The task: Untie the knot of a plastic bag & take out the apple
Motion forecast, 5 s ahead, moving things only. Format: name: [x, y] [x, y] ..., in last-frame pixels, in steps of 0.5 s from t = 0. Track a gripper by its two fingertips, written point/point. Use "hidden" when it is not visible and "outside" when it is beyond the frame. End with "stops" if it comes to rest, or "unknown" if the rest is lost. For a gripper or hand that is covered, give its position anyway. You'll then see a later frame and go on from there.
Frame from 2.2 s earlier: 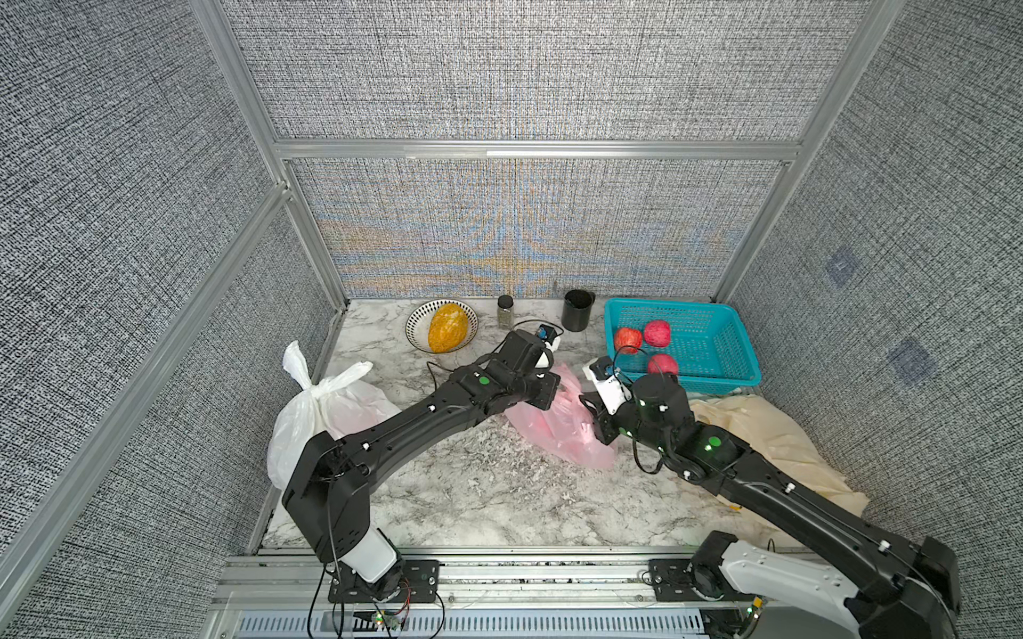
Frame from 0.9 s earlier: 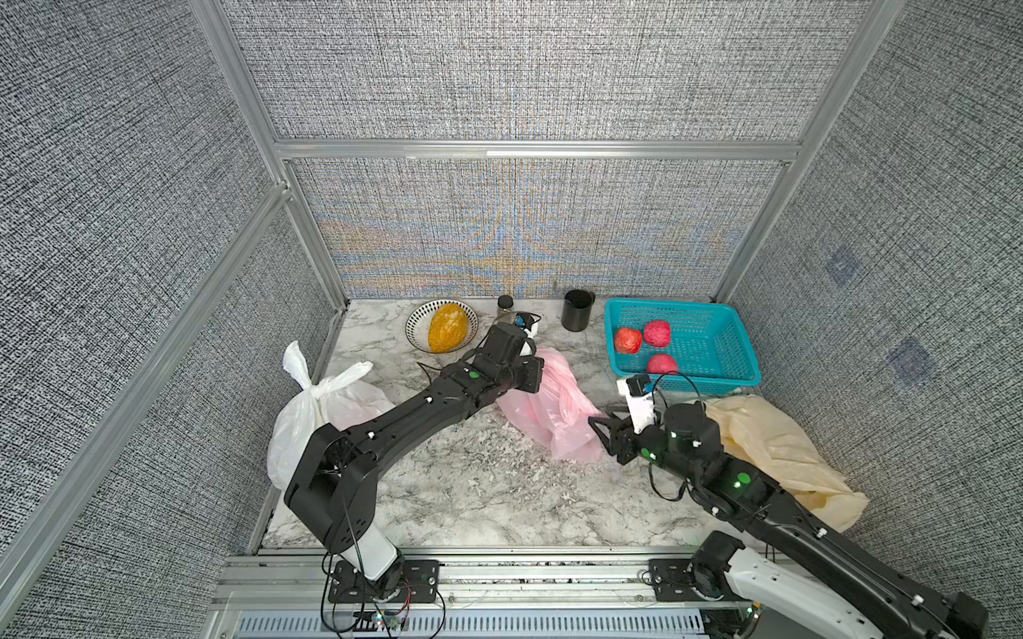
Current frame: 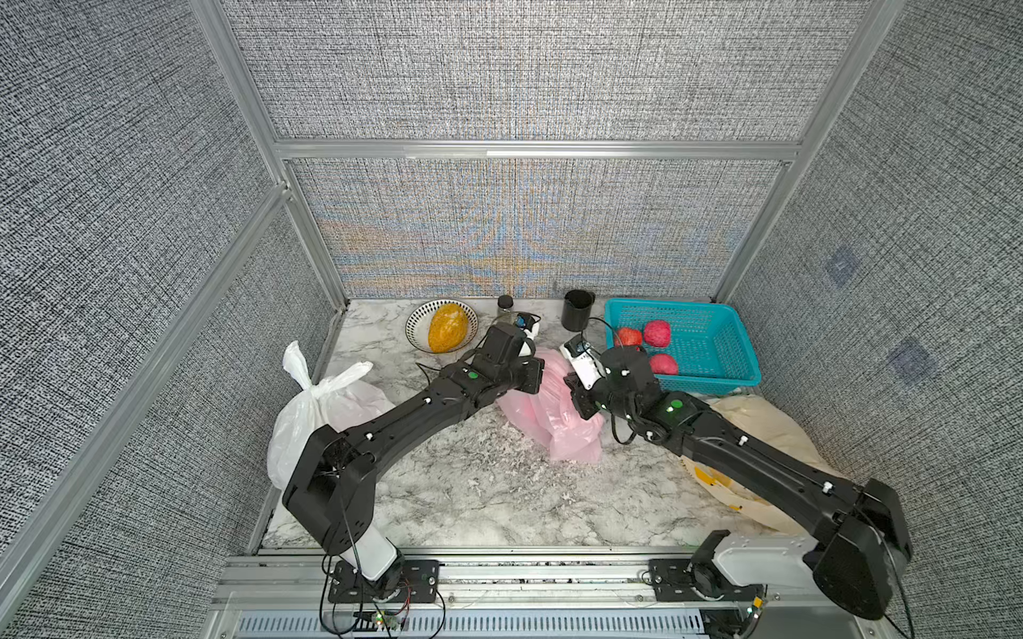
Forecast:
robot's right gripper: [565, 379]/[569, 377] [577, 392]/[577, 391] [588, 430]/[588, 430] [571, 395]/[587, 383] [580, 390]/[580, 389] [595, 422]/[595, 421] [565, 391]/[586, 376] [563, 377]/[568, 373] [587, 381]/[588, 381] [588, 437]/[588, 437] [579, 462]/[580, 462]

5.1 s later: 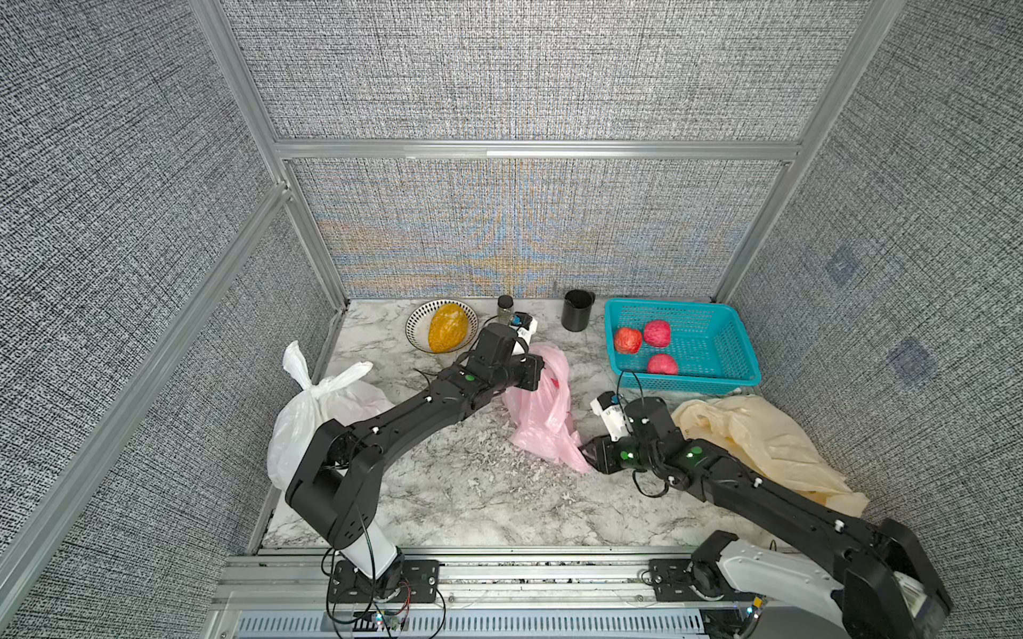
robot's left gripper: [543, 364]/[543, 364] [556, 369]/[559, 371] [556, 374]/[561, 377] [548, 374]/[566, 383] [525, 389]/[559, 402] [512, 375]/[531, 379] [456, 395]/[470, 395] [437, 412]/[452, 410] [436, 426]/[450, 423] [446, 434]/[460, 430] [448, 435]/[465, 430]
robot's right gripper: [576, 452]/[585, 450] [588, 400]/[607, 396] [555, 398]/[570, 391] [555, 394]/[556, 393] [554, 391]/[555, 390] [565, 401]/[565, 400] [612, 412]/[613, 412] [621, 403]/[622, 403] [617, 408]/[618, 408] stops

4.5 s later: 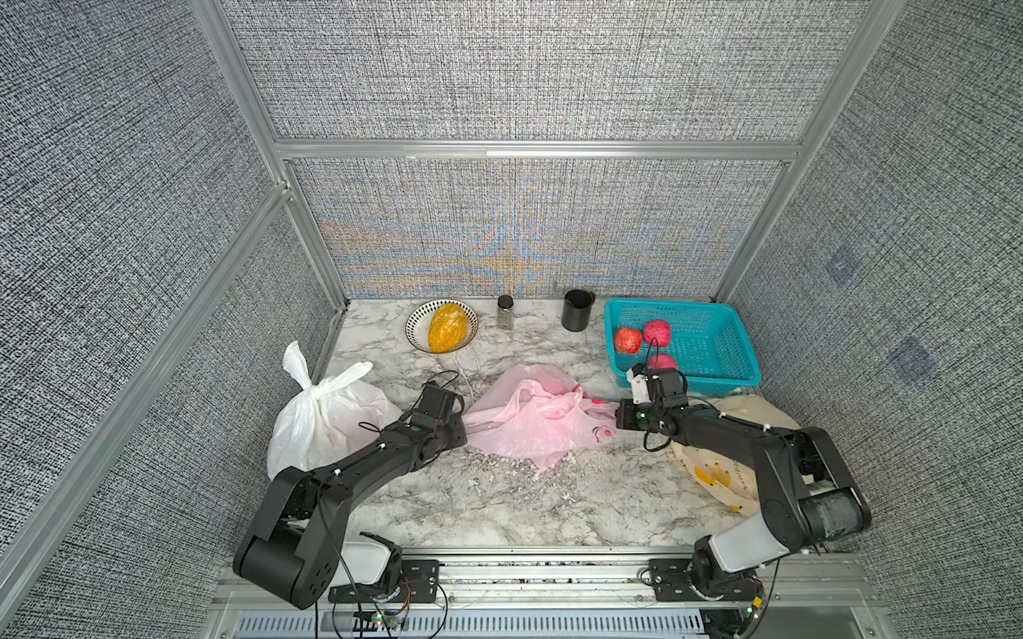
robot's left gripper: [446, 434]/[460, 430] [448, 435]/[465, 430] [440, 409]/[478, 402] [451, 401]/[490, 399] [466, 397]/[505, 400] [471, 393]/[509, 398] [495, 392]/[531, 409] [504, 387]/[535, 413] [517, 371]/[532, 384] [486, 368]/[494, 370] [492, 374]/[500, 375]
robot's right gripper: [617, 414]/[617, 414] [615, 411]/[616, 411] [602, 394]/[617, 395] [582, 375]/[604, 372] [537, 383]/[557, 375] [542, 391]/[543, 390] [547, 427]/[548, 427] [556, 452]/[556, 451] [565, 477]/[565, 477] [579, 488]/[579, 488] [591, 465]/[600, 465]

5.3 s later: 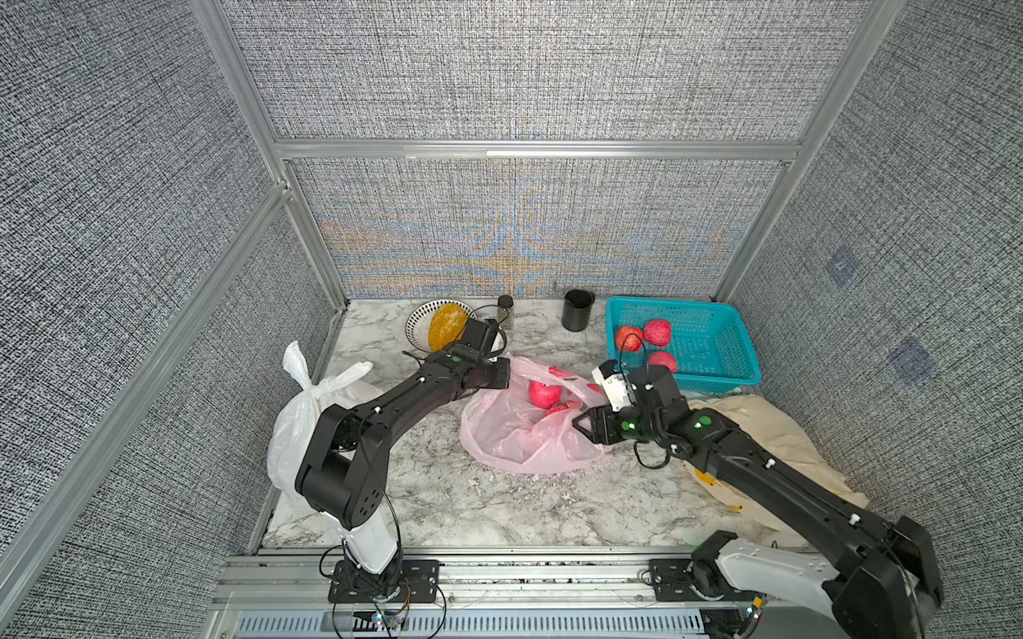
pink plastic bag: [534, 420] [535, 425] [535, 427] [533, 433] [532, 437] [532, 442] [521, 433] [520, 434] [527, 439] [535, 430] [535, 430]
red apple: [556, 417] [555, 422] [555, 425] hidden hidden hidden [551, 441] [548, 433] [550, 430] stops
red apple: [545, 393] [543, 393] [543, 395] [547, 403] [545, 410] [543, 416] [532, 406] [525, 403] stops
robot's left gripper: [499, 374]/[507, 374] [499, 374]/[508, 374] [500, 375]/[509, 375] [499, 377]/[508, 377] [496, 381]/[505, 381] [491, 383]/[500, 383] [467, 381]/[476, 380] [457, 386]/[467, 385] [458, 387]/[468, 385] [463, 391]/[474, 389] [471, 387]/[482, 385]
robot's right gripper: [573, 423]/[592, 418] [540, 399]/[558, 391] [546, 417]/[565, 409] [554, 438]/[571, 430] [557, 463]/[578, 452] [556, 473]/[577, 463] [544, 423]/[566, 413] [522, 412]/[539, 397] [576, 476]/[592, 470] [564, 433]/[586, 426] [547, 418]/[579, 412]

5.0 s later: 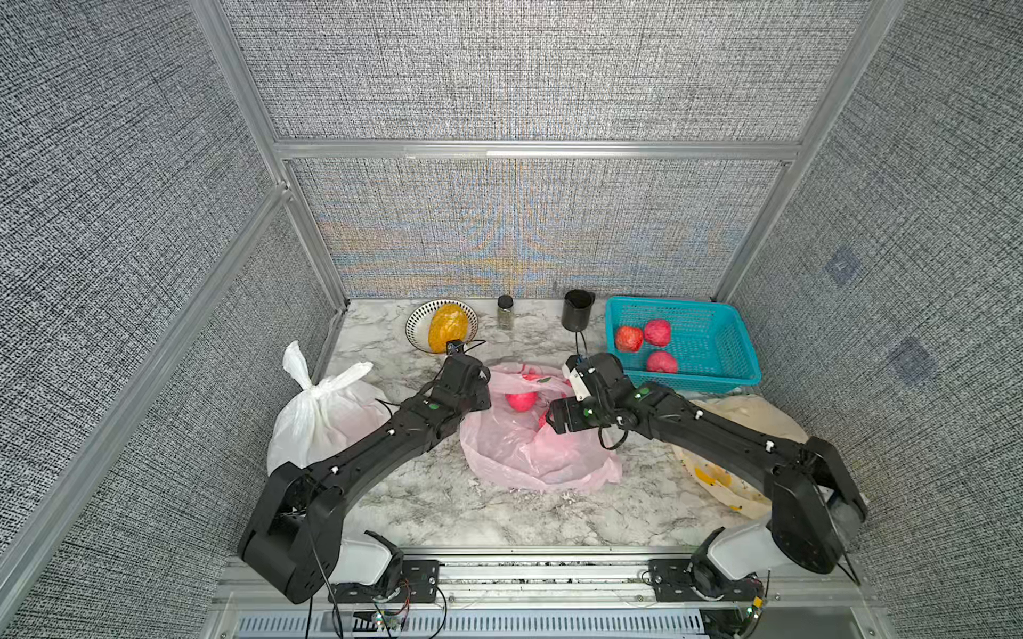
red apple: [551, 422] [551, 422] [559, 417] [561, 422] [559, 418] [558, 417] [559, 419] [559, 420] [557, 418] [553, 402] [575, 387]
robot's right gripper: [547, 418]/[579, 412] [548, 427]/[582, 422] [566, 432]/[576, 431] [582, 441]/[582, 441] [571, 430]/[590, 429] [547, 403]/[580, 397] [537, 412]/[569, 405] [536, 415]/[569, 408] [543, 419]/[566, 413] [537, 403]/[559, 397] [572, 356]/[596, 353]

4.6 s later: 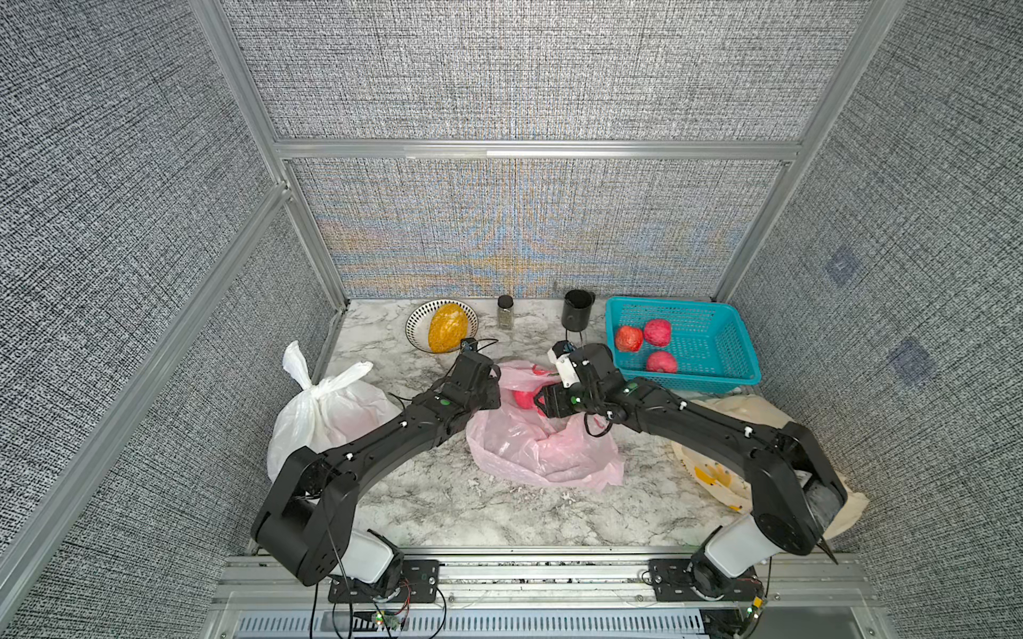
red apple: [551, 399] [580, 384] [609, 370] [638, 355] stops
robot's left gripper: [481, 385]/[493, 384] [482, 384]/[496, 383] [480, 383]/[505, 383] [481, 381]/[510, 382] [487, 380]/[506, 381] [496, 378]/[504, 378] stops
robot's right gripper: [535, 400]/[557, 393] [594, 345]/[619, 344] [638, 341]/[662, 344] [626, 352]/[649, 356] [621, 349]/[651, 354] [583, 343]/[615, 340] [520, 417]/[547, 404] [512, 400]/[542, 391] [513, 389]/[545, 381] [509, 385]/[540, 377] [513, 385]/[537, 379]

